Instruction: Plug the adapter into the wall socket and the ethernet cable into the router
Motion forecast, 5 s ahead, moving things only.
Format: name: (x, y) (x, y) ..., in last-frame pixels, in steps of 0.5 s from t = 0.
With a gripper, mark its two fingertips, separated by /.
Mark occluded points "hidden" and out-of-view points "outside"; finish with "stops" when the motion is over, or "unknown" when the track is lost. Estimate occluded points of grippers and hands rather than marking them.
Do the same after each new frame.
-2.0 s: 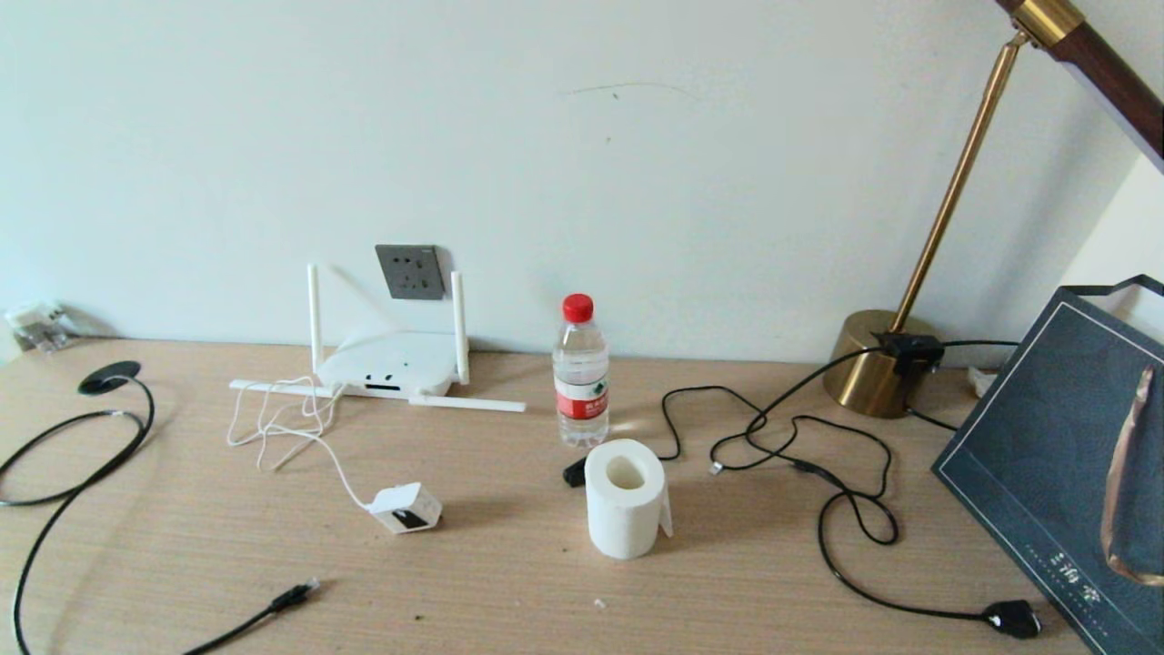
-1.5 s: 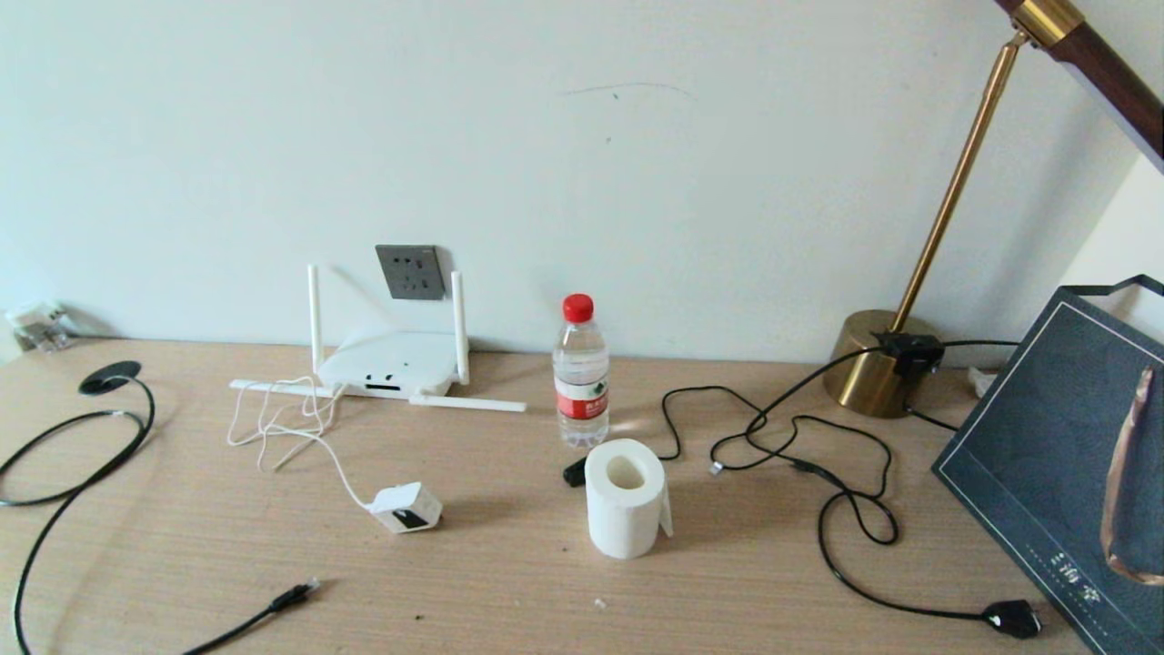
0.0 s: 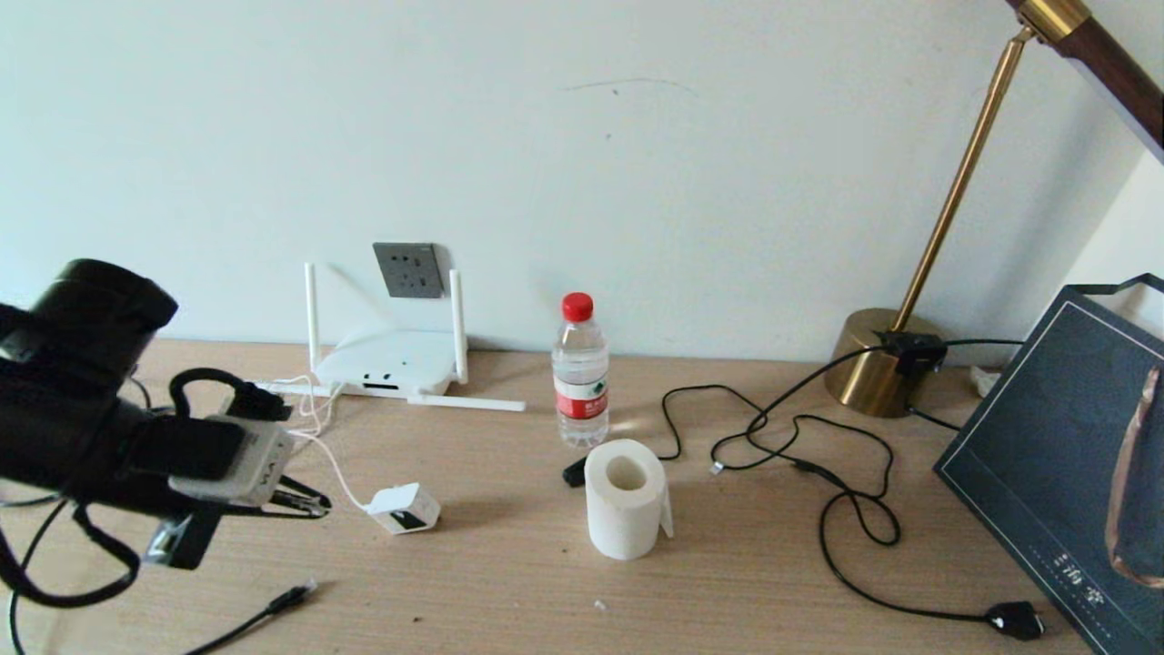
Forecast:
white power adapter: (406, 508) (406, 508) (406, 508) (406, 508) (406, 508) (406, 508) (406, 508) (411, 499) (403, 515) (385, 572) (323, 509)
left gripper: (324, 515)/(331, 502) (336, 524)/(359, 479) (347, 533)/(387, 457) (375, 528)/(417, 446) (387, 539)/(433, 453) (397, 548)/(442, 461) (402, 553)/(442, 473) (411, 530)/(427, 486) (404, 547)/(419, 503) (388, 613)/(399, 565) (346, 529)/(349, 495)

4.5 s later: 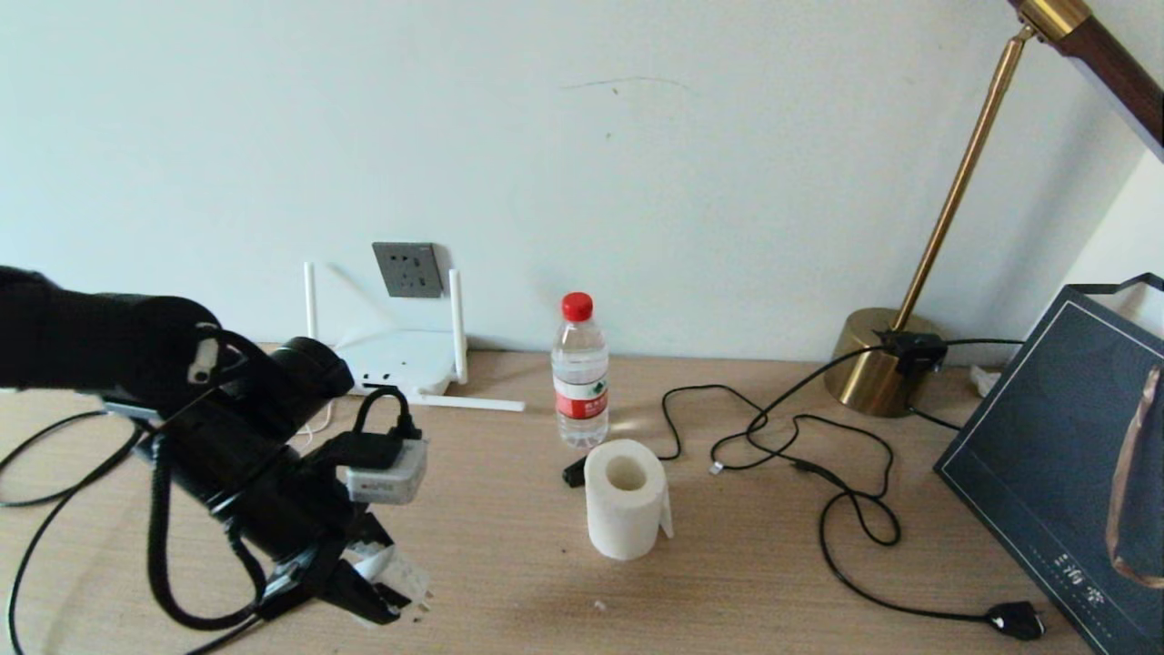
white power adapter: (389, 577) (327, 513) (266, 449) (301, 392) (336, 334) (369, 281) (373, 287) (376, 292) (377, 287) stops
left gripper: (391, 619)/(402, 569) (349, 535)/(353, 499) (307, 451)/(304, 429) (337, 392)/(327, 375) (367, 333)/(351, 320) (395, 279)/(373, 270) (397, 287)/(375, 277) (399, 292)/(377, 281) (401, 287)/(379, 277) (403, 281)/(381, 272) (405, 279)/(382, 270)

